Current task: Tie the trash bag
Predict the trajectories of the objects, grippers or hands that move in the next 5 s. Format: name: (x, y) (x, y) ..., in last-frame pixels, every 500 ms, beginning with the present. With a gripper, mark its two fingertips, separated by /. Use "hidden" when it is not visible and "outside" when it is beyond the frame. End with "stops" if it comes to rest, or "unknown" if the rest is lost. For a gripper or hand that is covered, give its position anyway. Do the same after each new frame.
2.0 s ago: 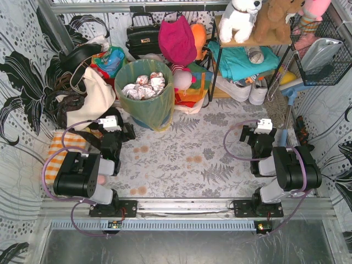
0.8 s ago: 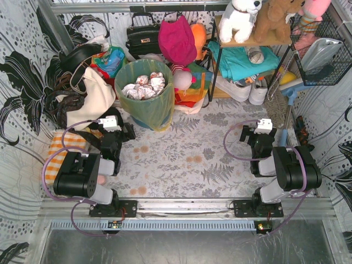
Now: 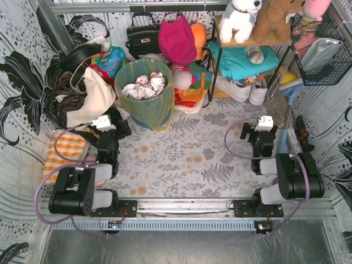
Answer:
yellow trash bag with crumpled paper: (145, 92) (145, 92) (145, 92) (145, 92) (145, 92) (146, 93) (146, 96) (162, 112) (172, 127) (179, 137) (185, 138)
teal trash bin: (145, 94) (145, 94) (145, 94) (145, 94) (145, 94) (145, 95) (146, 97) (162, 114) (172, 129) (179, 139) (185, 140)
left gripper: (110, 115)/(126, 120) (91, 105)/(104, 110) (92, 95)/(106, 97) (90, 99)/(105, 102) (87, 102)/(102, 105) (86, 103)/(101, 105) (86, 103)/(101, 106) (83, 90)/(99, 93) (121, 103)/(130, 114) (148, 113)/(152, 130) (152, 115)/(156, 132)
right gripper: (244, 123)/(261, 122) (247, 105)/(263, 106) (230, 102)/(243, 111) (185, 95)/(198, 105) (165, 88)/(176, 98) (166, 88)/(172, 94) (170, 91)/(173, 94) (190, 104)/(192, 107) (200, 115)/(201, 117) (208, 123)/(208, 126) (213, 124)/(213, 127)

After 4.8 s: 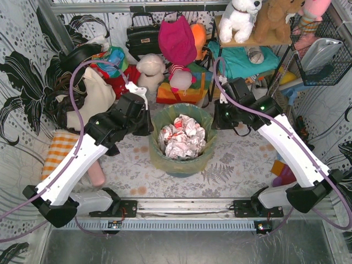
yellow trash bag with crumpled paper: (182, 138) (190, 139) stops
teal trash bin: (182, 140) (190, 140) stops
left gripper: (150, 115)/(153, 130) (158, 116)/(161, 135) (143, 121)/(152, 139) (133, 128)/(147, 145) (146, 143)/(158, 161) (150, 141)/(159, 160) (154, 141)/(160, 159) (155, 145)/(160, 158) (156, 148)/(159, 155) (156, 147)/(157, 148) (154, 144)/(155, 146)
right gripper: (212, 125)/(212, 128) (215, 120)/(216, 124) (220, 104)/(218, 120) (225, 92)/(221, 116) (232, 95)/(226, 118) (233, 95)/(227, 119) (234, 96)/(227, 119) (235, 96)/(228, 119) (234, 97)/(227, 119) (232, 100)/(224, 119) (237, 108)/(227, 127)

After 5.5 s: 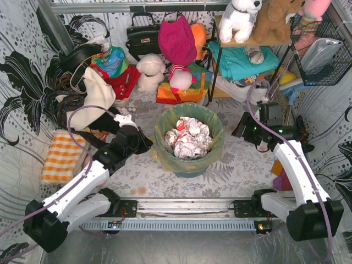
right gripper: (241, 117)/(232, 135) (231, 134)/(225, 152) (226, 139)/(222, 157) (224, 142)/(219, 160) (223, 149)/(220, 159) (233, 149)/(233, 153) (234, 148)/(233, 151) (229, 145)/(225, 159) (224, 145)/(218, 164) (220, 155)/(217, 163) (224, 144)/(223, 149)

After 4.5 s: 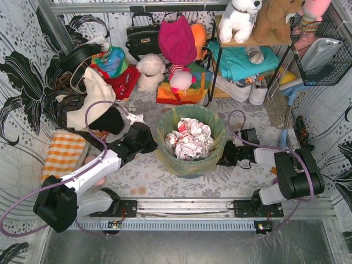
yellow trash bag with crumpled paper: (191, 140) (190, 138) (189, 137) (188, 136) (188, 137) (188, 137) (189, 138) (191, 137) (194, 134) (196, 130) (197, 129)
teal trash bin: (191, 141) (191, 141) (191, 141) (191, 141) (191, 141) (191, 141) (191, 141) (191, 140) (193, 137) (193, 134) (194, 132)
left gripper: (157, 144)/(158, 146) (152, 137)/(153, 139) (148, 131)/(148, 133) (149, 126)/(149, 128) (153, 122)/(154, 124) (153, 122)/(154, 124) (157, 126)/(158, 129) (163, 126)/(163, 128) (170, 116)/(170, 118) (176, 108)/(177, 110) (179, 108)/(180, 111)
right gripper: (219, 156)/(217, 163) (224, 143)/(223, 148) (229, 130)/(229, 133) (231, 122)/(231, 125) (230, 118)/(230, 121) (228, 130)/(226, 141) (227, 133)/(226, 139) (227, 132)/(227, 135) (226, 123)/(226, 126) (224, 114)/(224, 116) (218, 117)/(218, 119)

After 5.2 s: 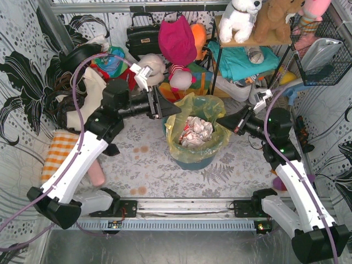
left gripper: (180, 108)/(181, 112) (168, 120)/(170, 126) (163, 128)/(165, 133) (163, 132)/(165, 137) (162, 131)/(163, 135) (163, 132)/(165, 136) (160, 136)/(162, 138) (161, 135)/(162, 137) (169, 127)/(170, 129) (177, 119)/(178, 121) (177, 120)/(178, 122)

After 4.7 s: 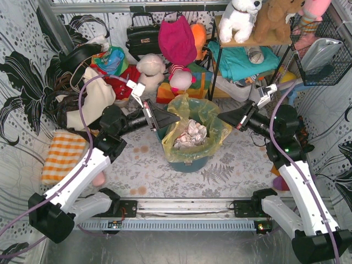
yellow trash bag with crumpled paper: (195, 129) (193, 131) (193, 131) (193, 131) (195, 131) (197, 129) (199, 128) (196, 127) (193, 132) (192, 134) (195, 121)
teal trash bin: (189, 135) (189, 135) (189, 135) (189, 135) (189, 135) (188, 135) (189, 136) (189, 136) (188, 140) (188, 143) (192, 134)
left gripper: (179, 117)/(180, 119) (177, 123)/(177, 126) (177, 132)/(178, 134) (179, 133)/(180, 135) (184, 127)/(185, 129) (184, 108)/(185, 110) (188, 107)/(188, 109) (189, 109)/(189, 112) (178, 91)/(179, 94) (161, 91)/(162, 93) (174, 84)/(174, 86)
right gripper: (218, 114)/(217, 117) (225, 122)/(225, 127) (223, 129)/(227, 137) (223, 131)/(225, 139) (223, 134)/(223, 137) (224, 133)/(224, 135) (231, 125)/(231, 127) (225, 103)/(225, 105) (223, 79)/(222, 81) (229, 86)/(228, 89) (223, 83)/(223, 86)

